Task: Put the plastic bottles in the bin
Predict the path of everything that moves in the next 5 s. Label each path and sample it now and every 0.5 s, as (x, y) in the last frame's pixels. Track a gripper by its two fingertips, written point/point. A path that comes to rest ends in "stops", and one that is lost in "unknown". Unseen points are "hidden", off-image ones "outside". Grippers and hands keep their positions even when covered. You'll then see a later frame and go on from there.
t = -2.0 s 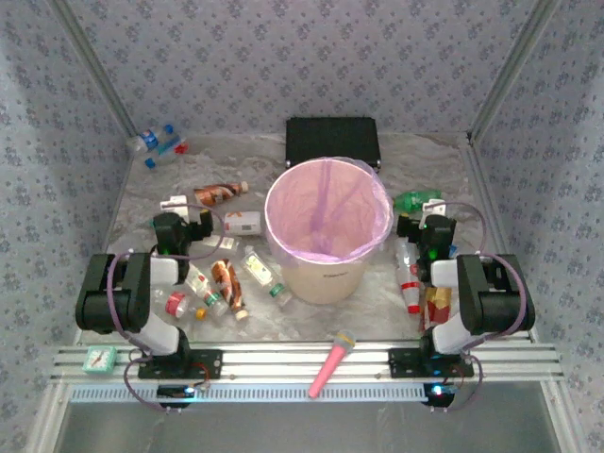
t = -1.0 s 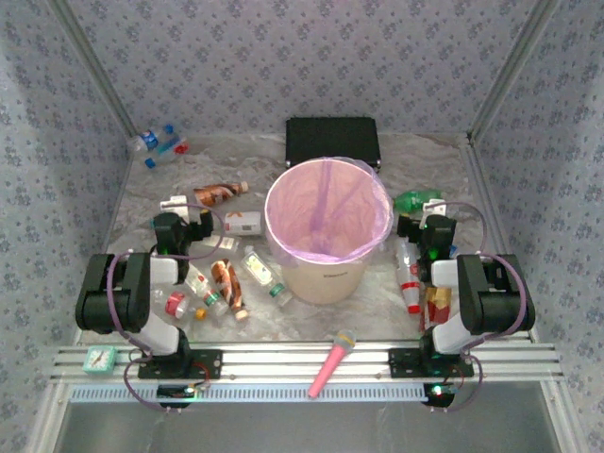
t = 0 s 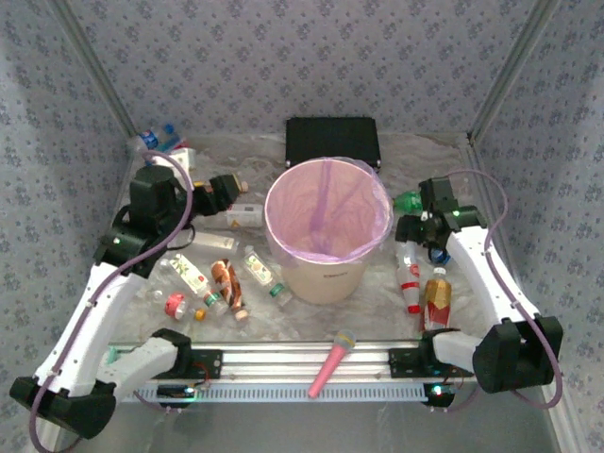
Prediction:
clear bottle with red cap: (408, 274) (407, 274) (404, 275) (405, 271) (418, 231) (405, 174) (321, 198) hidden hidden (312, 253) (312, 253)
robot's left gripper: (205, 186)/(232, 180) (243, 214)/(267, 208) (256, 222)/(281, 220) (259, 216)/(279, 214) (260, 213)/(280, 210) (261, 212)/(279, 209) (260, 210)/(278, 206) (258, 208)/(276, 204) stops
robot's right gripper: (405, 234)/(436, 241) (393, 262)/(419, 270) (392, 263)/(413, 269) (396, 261)/(411, 265) (420, 205)/(437, 209) (395, 148)/(413, 149) (306, 192)/(322, 186) (311, 234)/(326, 227) (306, 255)/(329, 243) (300, 234)/(332, 217) (368, 169)/(410, 163)

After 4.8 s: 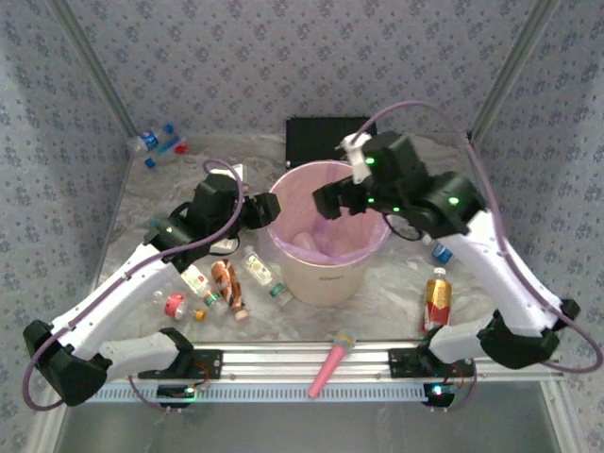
white-capped bottle with red and white label: hidden hidden hidden hidden hidden (410, 175) (366, 188) (329, 203) (325, 222) (320, 239) (318, 245)
robot's right gripper: (321, 195)/(359, 178) (416, 179)/(451, 191) (367, 213)/(395, 222) (361, 222)/(386, 228) (364, 219)/(384, 224) (400, 174)/(421, 181) (361, 160)/(384, 158) (314, 212)/(336, 202) (318, 231)/(340, 221) (310, 245)/(332, 233) (304, 223)/(335, 205)

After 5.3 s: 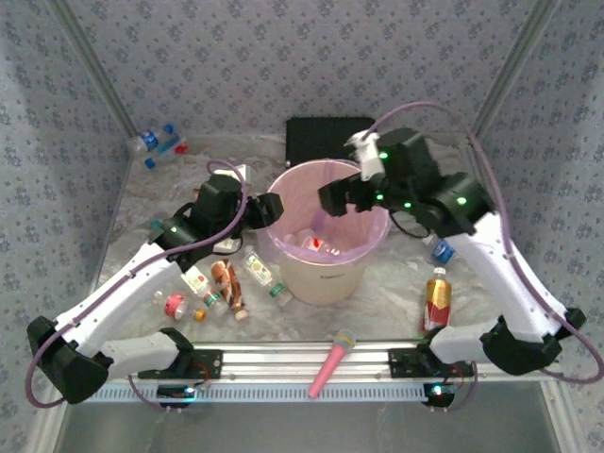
clear bottle with blue label: (450, 253) (450, 253) (450, 253) (451, 249) (456, 239) (461, 229) (443, 206) (391, 165) (358, 165) (336, 191) (319, 214)
robot's left gripper: (261, 207)/(279, 202) (261, 206)/(279, 202) (260, 205)/(279, 202) (260, 203)/(279, 200) (258, 203)/(277, 200) (258, 202)/(276, 199) (257, 202)/(276, 199) (258, 202)/(276, 199) (256, 202)/(273, 199) (251, 238)/(262, 236) (267, 254)/(276, 248)
robot's right gripper: (324, 192)/(361, 178) (448, 212)/(483, 235) (456, 237)/(467, 271) (459, 238)/(460, 271) (455, 241)/(458, 269) (457, 235)/(461, 256) (470, 205)/(473, 226) (431, 131)/(441, 147) (301, 183)/(320, 181) (303, 214)/(321, 208) (303, 215)/(322, 209)

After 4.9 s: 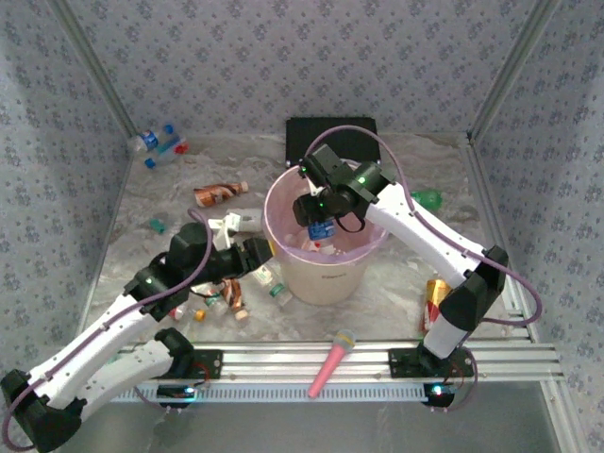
clear bottle with blue label: (319, 212) (319, 218) (319, 224) (316, 233) (303, 249) hidden hidden hidden hidden hidden hidden
bottle with gold and red label: (437, 303) (437, 303) (437, 303) (437, 303) (437, 303) (437, 303) (437, 303) (437, 303) (426, 299) (417, 293) (418, 288)
robot's left gripper: (265, 256)/(276, 250) (271, 247)/(272, 247) (269, 251)/(269, 251) (268, 254)/(268, 253) (266, 254)/(266, 254) (243, 238)/(260, 234) (254, 208)/(277, 205) (258, 210)/(282, 208) (260, 208)/(283, 206) (259, 208)/(282, 206) (265, 216)/(287, 214)
robot's right gripper: (303, 215)/(321, 209) (303, 218)/(322, 212) (306, 226)/(324, 219) (305, 234)/(327, 226) (297, 232)/(328, 221) (310, 200)/(348, 187) (437, 248)/(479, 262) (418, 286)/(453, 304) (409, 287)/(441, 305) (399, 290)/(424, 306) (404, 286)/(422, 298)

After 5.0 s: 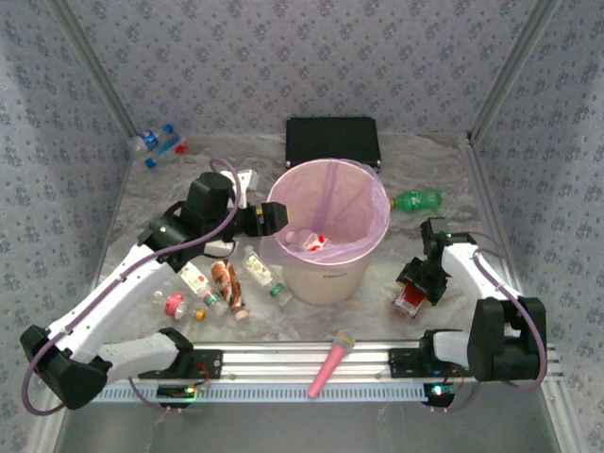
bottle with gold and red label: (418, 288) (422, 266) (441, 193) (371, 155) (316, 201) (318, 225) stops
robot's right gripper: (404, 286)/(422, 298) (406, 264)/(423, 277) (427, 190)/(447, 201) (356, 159)/(377, 162) (307, 213)/(327, 205) (312, 241)/(331, 232) (304, 241)/(330, 229) (300, 224)/(333, 207) (360, 156)/(402, 154) (426, 171)/(456, 194) (427, 183)/(449, 209)

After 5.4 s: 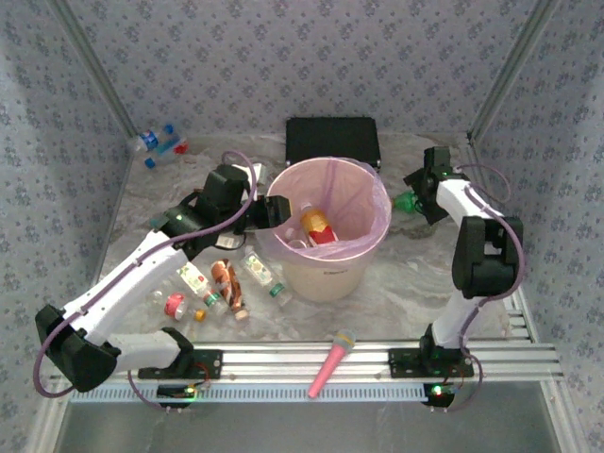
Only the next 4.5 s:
green bottle with yellow cap: (417, 201) (417, 201) (416, 201) (417, 201) (425, 185) (423, 156) (379, 149) (325, 175) (318, 199) (312, 213)
robot's right gripper: (415, 186)/(431, 213) (408, 189)/(421, 216) (408, 191)/(419, 213) (409, 192)/(417, 209) (419, 175)/(429, 192) (418, 155)/(434, 168) (369, 133)/(391, 139) (307, 193)/(329, 188) (307, 220)/(329, 213) (301, 218)/(322, 214)

